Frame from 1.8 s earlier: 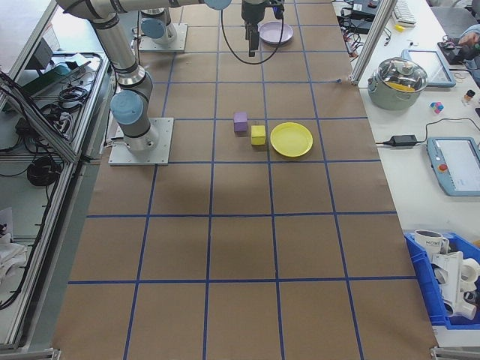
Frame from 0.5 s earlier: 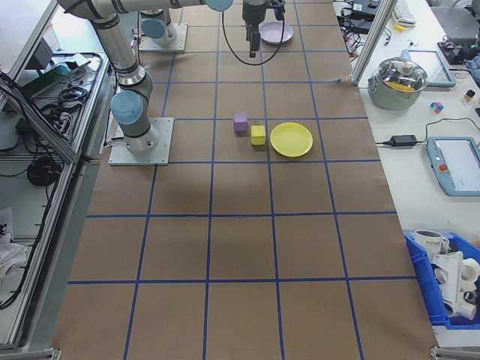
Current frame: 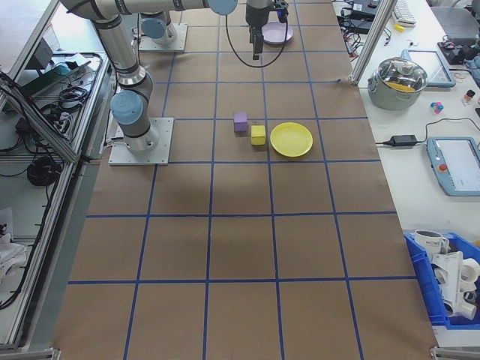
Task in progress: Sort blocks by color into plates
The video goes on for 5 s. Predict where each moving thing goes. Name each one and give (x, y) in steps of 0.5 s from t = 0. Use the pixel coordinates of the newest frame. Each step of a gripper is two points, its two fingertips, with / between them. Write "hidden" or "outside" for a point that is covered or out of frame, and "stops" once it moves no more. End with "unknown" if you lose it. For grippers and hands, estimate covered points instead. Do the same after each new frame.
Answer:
yellow block: (258, 135) (258, 135) (258, 135) (258, 135) (259, 135) (268, 133) (276, 131) (284, 131) (288, 134) stops
right gripper: (256, 60)/(256, 55) (272, 98)/(271, 91) (272, 116)/(271, 109) (268, 129)/(268, 120) (265, 140)/(264, 131) (272, 138)/(271, 129) (278, 137)/(277, 128) (284, 137)/(283, 128) (289, 139)/(288, 130) (277, 132)/(277, 124) (256, 120)/(256, 112)

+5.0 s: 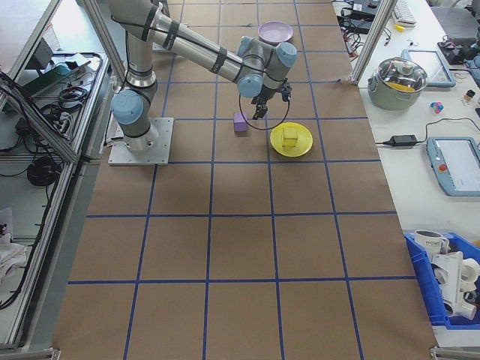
purple block: (240, 121) (239, 122) (238, 122) (238, 121) (243, 101) (249, 80) (251, 65) (247, 59) stops
right gripper: (255, 119)/(255, 112) (250, 122)/(250, 114) (245, 124)/(245, 116) (241, 125)/(241, 117) (246, 105)/(246, 98) (252, 85)/(251, 78) (253, 70)/(253, 63) (249, 64)/(249, 57) (250, 63)/(250, 56) (253, 64)/(253, 58) (256, 66)/(256, 59)

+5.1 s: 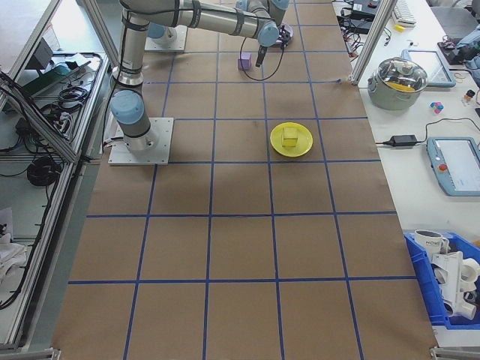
purple block: (245, 61) (245, 61) (245, 61) (245, 61) (245, 61) (245, 61) (245, 61) (244, 59) (247, 53) (258, 40) (269, 28)
right gripper: (257, 67)/(257, 60) (255, 65)/(255, 58) (254, 61)/(253, 55) (252, 58)/(251, 52) stops
left gripper: outside outside outside outside (244, 58)/(245, 51) (243, 61)/(244, 54) (242, 63)/(243, 57) (242, 63)/(243, 56) (247, 57)/(247, 50) (257, 44)/(258, 38) (268, 31)/(268, 25)

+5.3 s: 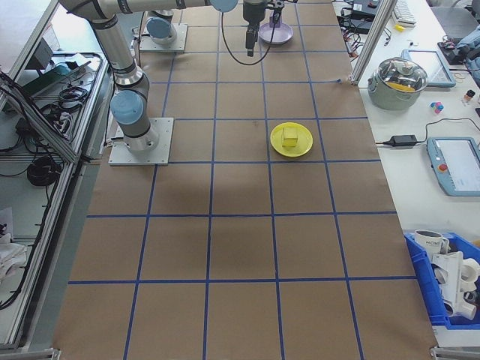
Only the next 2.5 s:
purple block: (275, 21) (278, 27) (280, 31) stops

